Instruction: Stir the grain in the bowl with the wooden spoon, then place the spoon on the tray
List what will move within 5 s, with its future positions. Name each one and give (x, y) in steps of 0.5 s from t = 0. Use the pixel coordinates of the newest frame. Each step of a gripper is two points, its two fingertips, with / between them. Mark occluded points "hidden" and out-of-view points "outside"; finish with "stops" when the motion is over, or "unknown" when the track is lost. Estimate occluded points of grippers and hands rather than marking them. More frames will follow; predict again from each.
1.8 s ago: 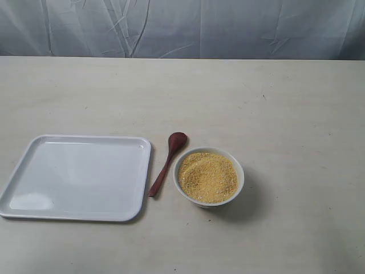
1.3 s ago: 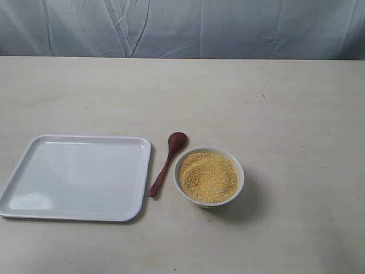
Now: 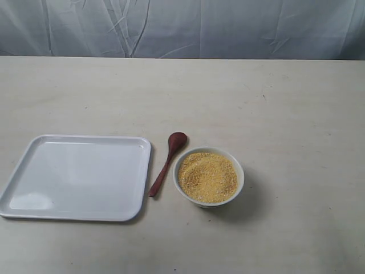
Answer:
robot's left gripper: outside (109, 137)/(109, 137) (162, 158)/(162, 158) (161, 159)/(171, 163) (159, 166)/(173, 172) (164, 168)/(168, 169) (167, 166)/(168, 166) (168, 162)/(168, 162) (159, 162)/(174, 171) (162, 175)/(168, 178) (161, 169)/(167, 173)

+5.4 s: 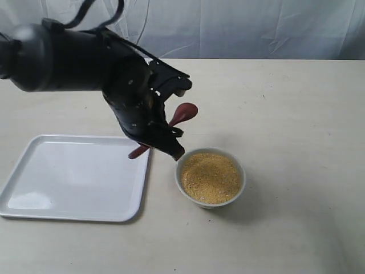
dark red wooden spoon: (167, 127) (179, 148) (189, 177) (193, 173) (191, 171) stops
robot's left gripper: (152, 140)/(157, 145) (153, 151)/(155, 159) (164, 178)/(165, 186) (172, 175)/(174, 182) (168, 168)/(170, 181) (165, 125)/(171, 142) (107, 120)/(123, 118) (84, 142)/(103, 142) (85, 160)/(109, 147) (123, 180)/(143, 162) (141, 185)/(162, 166)

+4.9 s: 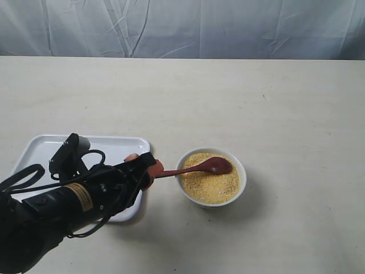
dark red wooden spoon: (190, 170) (190, 170) (191, 170) (193, 167) (197, 162) (199, 156) (194, 154) (187, 158) (186, 161) (189, 176) (191, 174)
robot's left gripper: (140, 186)/(162, 167) (144, 178)/(163, 159) (147, 177)/(158, 166) (152, 171)/(157, 166) (166, 151)/(170, 148) (165, 153)/(168, 150) (186, 134)/(190, 139) (198, 147)/(198, 154) (199, 158)/(200, 165) (191, 160)/(192, 194) (166, 168)/(170, 209)

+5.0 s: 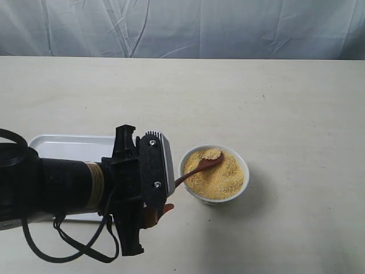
dark red wooden spoon: (191, 174) (191, 174) (191, 174) (191, 174) (191, 174) (191, 174) (189, 170) (186, 166) (185, 162) stops
robot's left gripper: (166, 168)/(170, 209) (157, 172)/(164, 211) (128, 132)/(157, 147) (130, 167)/(156, 188) (138, 181)/(163, 207) (147, 179)/(170, 206) (151, 163)/(168, 195) (157, 150)/(167, 186) (151, 137)/(158, 173) (148, 130)/(155, 166) (133, 115)/(153, 148)

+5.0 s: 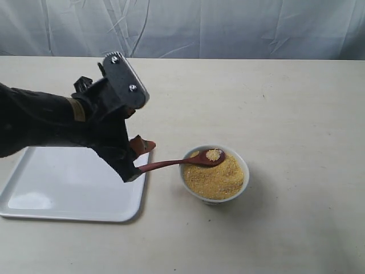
dark red wooden spoon: (184, 162) (184, 162) (184, 162) (184, 162) (184, 162) (184, 162) (184, 162) (187, 159) (188, 157) stops
robot's left gripper: (133, 115)/(153, 148) (111, 157)/(140, 176) (89, 175)/(127, 167) (119, 175)/(150, 151) (136, 189)/(155, 154) (155, 184)/(170, 149) (154, 169)/(166, 140) (152, 165)/(161, 148) (156, 155)/(160, 148) (162, 149)/(165, 144) (168, 143)/(170, 140)

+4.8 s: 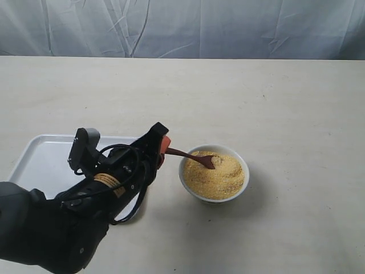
dark red wooden spoon: (189, 156) (190, 155) (202, 152) (198, 151) (196, 142) (205, 143) (204, 149) (209, 156) (212, 160) (197, 141) (183, 130)
robot's left gripper: (166, 145)/(168, 142) (170, 140)/(173, 137) (183, 135)/(186, 132) (182, 134)/(185, 132) (186, 122)/(190, 121) (209, 116)/(214, 117) (208, 136)/(212, 138) (219, 117)/(224, 119) (219, 136)/(224, 138) (210, 111)/(215, 112) (183, 102)/(187, 103)

